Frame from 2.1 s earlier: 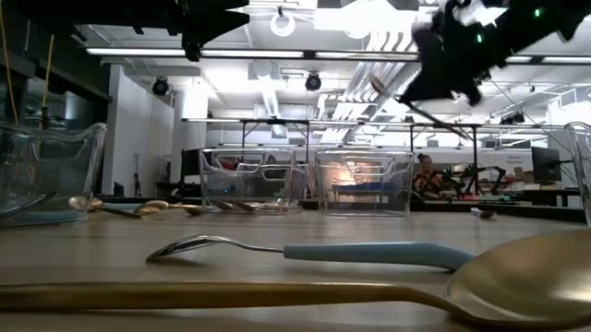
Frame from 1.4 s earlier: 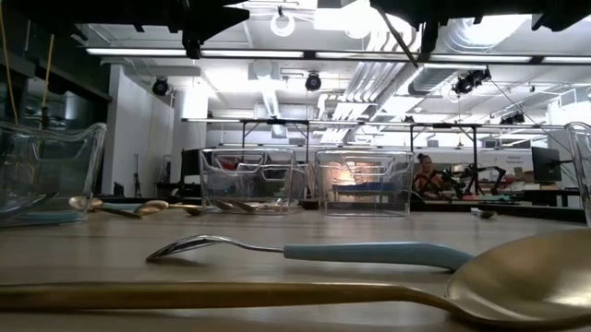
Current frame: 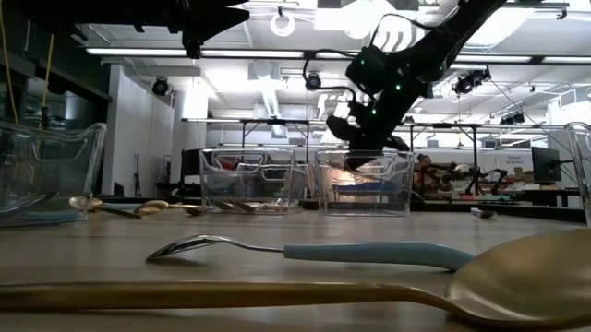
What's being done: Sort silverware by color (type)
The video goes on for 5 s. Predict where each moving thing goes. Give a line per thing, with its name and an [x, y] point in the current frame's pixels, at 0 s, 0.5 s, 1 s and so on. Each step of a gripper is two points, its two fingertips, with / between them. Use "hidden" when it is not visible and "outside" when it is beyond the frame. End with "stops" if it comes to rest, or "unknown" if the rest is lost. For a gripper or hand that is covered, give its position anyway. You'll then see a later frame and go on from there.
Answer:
gold spoon: [362, 163] [362, 179] [362, 188] [362, 193] [362, 204] stops
robot's left gripper: [249, 13]/outside [249, 13]/outside [249, 13]/outside [249, 13]/outside [249, 13]/outside [249, 13]/outside [249, 13]/outside [249, 13]/outside [250, 15]/[249, 1] [249, 21]/[250, 9] [249, 25]/[250, 13]
robot's right gripper: [347, 169]/[347, 169] [351, 190]/[351, 190] [352, 195]/[353, 195] [352, 195]/[353, 195] [355, 197]/[357, 197] [353, 196]/[356, 197] [346, 194]/[361, 197] [338, 122]/[350, 128] [362, 87]/[370, 95] [377, 21]/[374, 39] [381, 16]/[375, 35]

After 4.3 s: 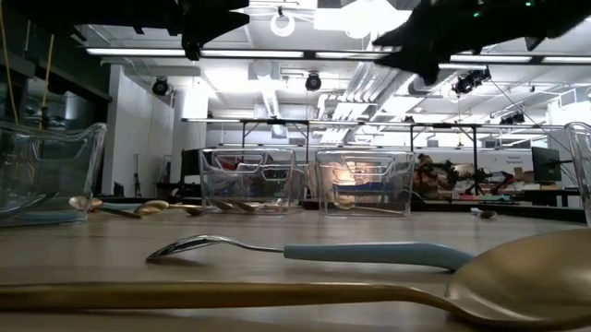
robot's left gripper: [249, 17]/[249, 3] [249, 25]/[250, 13] [249, 25]/[250, 13] [244, 36]/[247, 21] [165, 64]/[165, 57] [120, 147]/[118, 148] [115, 169]/[125, 170] [121, 184]/[137, 185] [96, 194]/[115, 193] [95, 204]/[115, 203] [86, 215]/[106, 215]
robot's right gripper: [372, 47]/[374, 62] [380, 17]/[375, 35] [381, 16]/[375, 35] [381, 18]/[375, 37] [381, 18]/[375, 37] [381, 16]/[375, 36] [381, 18]/[375, 37] [381, 21]/[376, 41] stops

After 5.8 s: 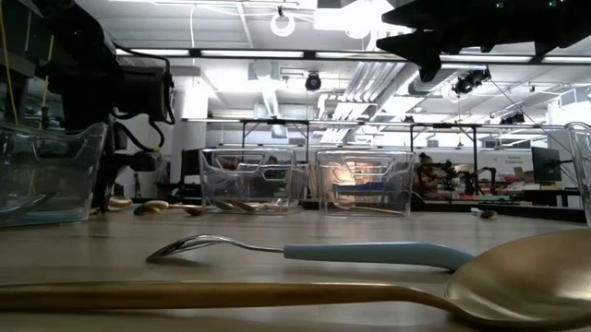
gold spoon: [105, 207] [105, 207] [109, 185] [172, 116] [200, 54] [214, 45] [228, 37] [242, 28] [252, 25] [274, 29] [299, 40]
robot's left gripper: [97, 213]/[98, 213] [100, 210]/[101, 210] [114, 187]/[115, 187] [177, 119]/[177, 118] [205, 54]/[205, 54] [223, 32]/[223, 32] [250, 1]/[250, 1] outside outside [288, 6]/[288, 6] [304, 11]/[304, 11]
robot's right gripper: [381, 21]/[376, 42] [381, 21]/[376, 42] [381, 21]/[376, 42] [381, 21]/[376, 42] [381, 21]/[376, 42] [381, 21]/[376, 42] [370, 23]/[365, 43] [362, 21]/[358, 40] [362, 21]/[358, 40] [344, 28]/[341, 47] [301, 33]/[300, 53]

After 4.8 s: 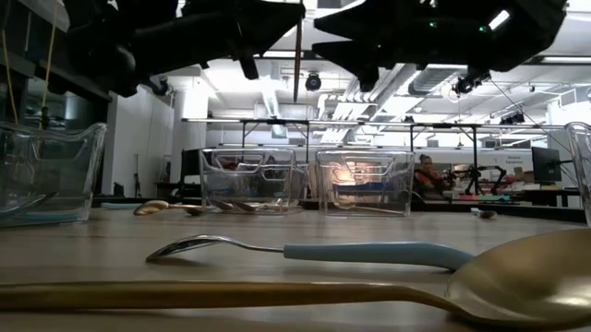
gold spoon: [299, 39] [299, 41] [299, 41] [299, 41] [321, 41] [343, 41] [367, 40] [383, 34] [366, 36] [362, 93] [363, 164]
robot's left gripper: [304, 12]/[304, 12] [305, 14]/[305, 14] [306, 14]/[306, 14] [306, 16]/[306, 13] [305, 20]/[306, 11] [301, 31]/[301, 9] [235, 39]/[235, 20] [229, 32]/[225, 11] stops
robot's right gripper: [315, 27]/[312, 48] [293, 22]/[291, 44] [292, 32]/[292, 39] [292, 37]/[292, 38] [292, 38]/[292, 38] [294, 40]/[294, 41] [360, 57]/[360, 58] [376, 39]/[376, 40] [360, 44]/[361, 44] [352, 93]/[352, 93] [364, 169]/[364, 169]

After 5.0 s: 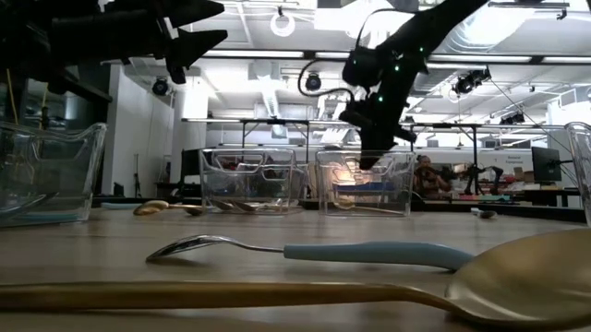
gold spoon: [363, 164] [362, 171] [360, 177] [358, 204] stops
robot's left gripper: [228, 32]/[225, 9] [227, 30]/[224, 6] [227, 30]/[224, 6] [227, 30]/[224, 6] [228, 32]/[225, 8] [229, 35]/[226, 12] [229, 35]/[226, 14] [229, 35]/[226, 14] [230, 44]/[228, 24] [215, 111]/[226, 105] [172, 148]/[186, 147]
robot's right gripper: [364, 169]/[364, 169] [365, 185]/[365, 185] [362, 187]/[364, 188] [361, 187]/[365, 188] [358, 141]/[360, 142] [370, 63]/[370, 68] [378, 36]/[376, 41] stops

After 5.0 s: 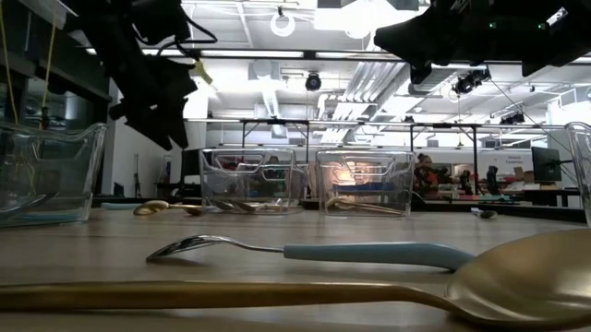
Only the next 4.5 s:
gold spoon: [163, 207] [163, 207] [163, 207] [163, 207] [163, 207] [160, 204] [155, 197] [151, 191] [184, 110] [211, 45]
clear plastic bin with silver cutlery: [248, 182] [248, 182] [255, 182] [260, 182] [264, 182] stops
robot's left gripper: [172, 148]/[186, 147] [171, 162]/[187, 162] [191, 166]/[207, 164] [190, 157]/[205, 157] [162, 194]/[178, 195] [165, 209]/[180, 210] [167, 215]/[168, 215] [162, 194]/[162, 194] [203, 98]/[203, 98] [222, 40]/[222, 39]
robot's right gripper: [375, 35]/[374, 39] [375, 31]/[374, 36] [375, 31]/[374, 36] [375, 33]/[374, 37] [375, 33]/[374, 38] [375, 33]/[374, 38] [375, 33]/[374, 38] [375, 34]/[374, 39] [375, 34]/[374, 39] [371, 17]/[369, 22]

